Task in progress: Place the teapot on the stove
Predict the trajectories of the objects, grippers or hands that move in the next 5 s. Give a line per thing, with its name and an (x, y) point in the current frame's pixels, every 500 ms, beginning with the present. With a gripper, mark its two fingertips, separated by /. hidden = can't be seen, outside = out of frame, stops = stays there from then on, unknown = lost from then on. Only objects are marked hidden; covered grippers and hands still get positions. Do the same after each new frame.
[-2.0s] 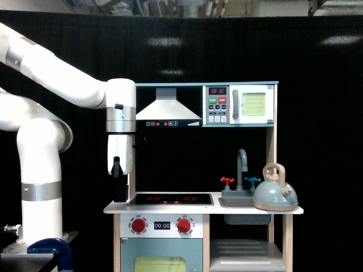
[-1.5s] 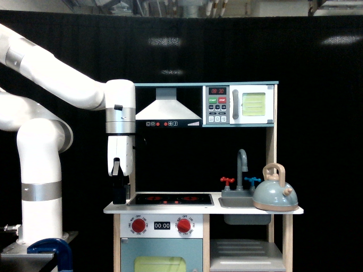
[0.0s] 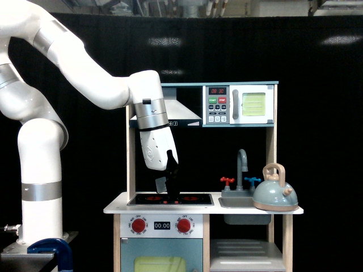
gripper: (162, 188)/(177, 192) (188, 181)/(209, 182) (209, 178)/(235, 180) (227, 180)/(258, 181) (243, 175)/(276, 174) (254, 168)/(287, 171) (263, 163)/(296, 167) (268, 160)/(301, 164) (268, 158)/(299, 162) (269, 159)/(300, 163) (270, 161)/(301, 165)

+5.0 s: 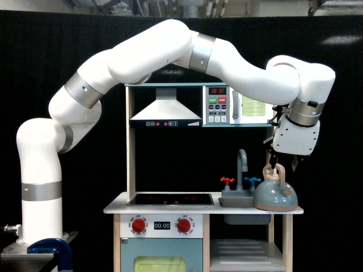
blue-gray toy teapot: (276, 191) (276, 191) (276, 191) (276, 191) (266, 185) (256, 179) (246, 173) (200, 180) (176, 181) (169, 182) (162, 183)
gripper: (270, 161)/(301, 165) (270, 163)/(300, 167) (268, 165)/(297, 169) (268, 166)/(296, 169) (275, 172)/(281, 172) (273, 167)/(273, 167) (247, 157)/(247, 157) (205, 160)/(205, 160) (180, 163)/(180, 163) (164, 165)/(164, 165) (158, 165)/(158, 165)

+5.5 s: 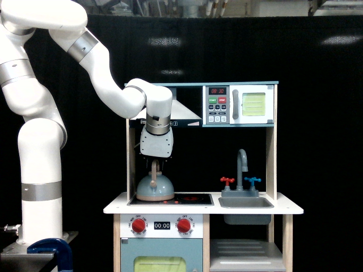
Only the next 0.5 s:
gripper: (147, 162)/(167, 165) (136, 146)/(164, 150)

